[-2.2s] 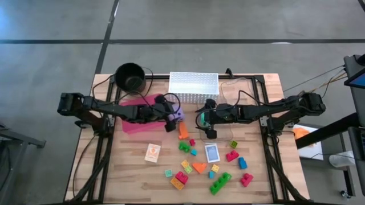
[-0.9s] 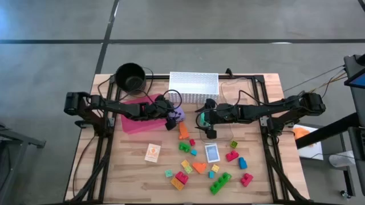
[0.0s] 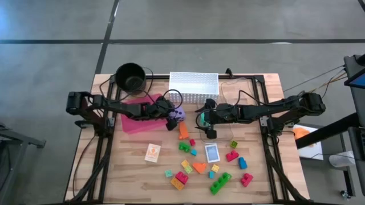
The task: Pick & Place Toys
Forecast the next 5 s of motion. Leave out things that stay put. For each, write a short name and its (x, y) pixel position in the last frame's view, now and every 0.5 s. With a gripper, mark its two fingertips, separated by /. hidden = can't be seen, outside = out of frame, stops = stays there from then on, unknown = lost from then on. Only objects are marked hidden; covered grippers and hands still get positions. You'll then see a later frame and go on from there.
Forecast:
purple die: (177, 114) (177, 114) (176, 113) (176, 114) (176, 114) (180, 112) (194, 117) (210, 123) (217, 126) stops
black cup: (131, 78) (131, 78) (131, 78) (131, 78) (131, 79) (131, 79) (133, 79) (136, 80) stops
robot's left gripper: (174, 106)/(180, 118) (173, 108)/(178, 120) (173, 110)/(177, 122) (174, 110)/(178, 122) (174, 108)/(178, 120) (177, 104)/(181, 117) (191, 101)/(194, 116) (212, 116)/(213, 131) (216, 118)/(217, 133) (214, 121)/(214, 137) (192, 114)/(193, 129)
robot's right gripper: (195, 127)/(195, 113) (195, 127)/(195, 113) (195, 127)/(195, 113) (195, 127)/(195, 113) (195, 127)/(195, 113) (200, 126)/(200, 111) (214, 123)/(214, 107) (214, 122)/(214, 107) (216, 127)/(217, 114) (216, 129)/(217, 115) (213, 131)/(214, 117)

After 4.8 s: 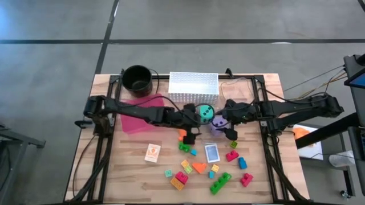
robot's left gripper: (201, 117)/(201, 133) (181, 115)/(184, 129) (173, 114)/(176, 127) (172, 114)/(176, 126) (174, 119)/(177, 130) (174, 135)/(177, 143) (162, 143)/(167, 148) (162, 144)/(166, 149) (154, 141)/(162, 150) (149, 149)/(160, 156) (152, 151)/(162, 157)
robot's right gripper: (216, 130)/(216, 116) (207, 138)/(205, 124) (196, 140)/(195, 126) (191, 142)/(190, 129) (193, 142)/(191, 127) (203, 138)/(201, 123) (206, 137)/(204, 122) stops

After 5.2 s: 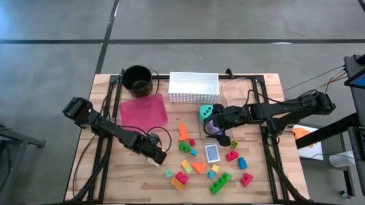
white and orange card box: (156, 157) (157, 159) (159, 161) (160, 162) (161, 163) (161, 163) (161, 163) (159, 157) (155, 145) (151, 117) (148, 114)
robot's left gripper: (152, 151)/(162, 158) (154, 154)/(164, 161) (160, 157)/(170, 166) (159, 154)/(170, 164) (158, 155)/(168, 164) (157, 156)/(168, 165) (158, 156)/(167, 164) (158, 153)/(167, 161) (152, 136)/(162, 145) (149, 109)/(158, 117) (146, 109)/(155, 114)

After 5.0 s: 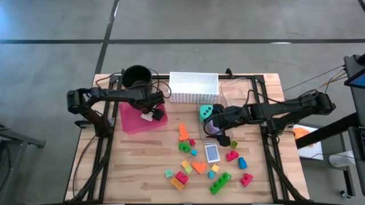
robot's left gripper: (146, 109)/(155, 114) (147, 108)/(156, 114) (147, 107)/(155, 113) (147, 106)/(156, 113) (147, 106)/(156, 112) (148, 106)/(157, 112) (149, 106)/(158, 111) (147, 107)/(158, 112) (148, 107)/(159, 112) (153, 106)/(164, 111) (162, 112)/(171, 122)

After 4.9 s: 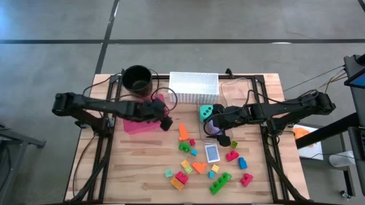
robot's left gripper: (162, 109)/(172, 118) (162, 116)/(171, 126) (162, 116)/(171, 126) (162, 115)/(171, 126) (163, 115)/(171, 127) (164, 112)/(172, 123) (172, 106)/(179, 118) stops
robot's right gripper: (206, 137)/(204, 122) (206, 137)/(204, 122) (206, 137)/(204, 122) (204, 137)/(202, 121) (205, 147)/(205, 132) (214, 161)/(223, 150) (207, 163)/(219, 155) (208, 160)/(220, 154) (207, 159)/(218, 152) (204, 158)/(215, 151) (201, 158)/(212, 152)

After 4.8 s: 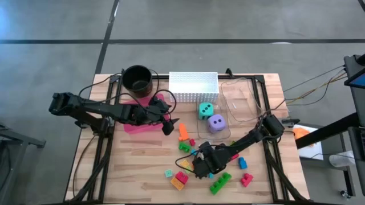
blue card box: (209, 150) hidden hidden (198, 151) (190, 147) (186, 131) (184, 120) (184, 120) (184, 119) (184, 119) (180, 118)
robot's left gripper: (172, 106)/(179, 118) (172, 106)/(179, 118) (172, 106)/(179, 118) (171, 106)/(178, 119) (169, 105)/(176, 118) (166, 108)/(174, 120) (166, 107)/(173, 119) (166, 105)/(175, 116) (169, 109)/(175, 117) (175, 115)/(178, 120) (176, 116)/(178, 120)
robot's right gripper: (201, 159)/(213, 152) (202, 158)/(214, 152) (202, 159)/(211, 153) (197, 160)/(205, 152) (188, 153)/(195, 144) (184, 135)/(191, 126) (183, 126)/(190, 117) (183, 125)/(190, 117) (183, 125)/(189, 116) (181, 124)/(188, 115) (175, 123)/(183, 113)

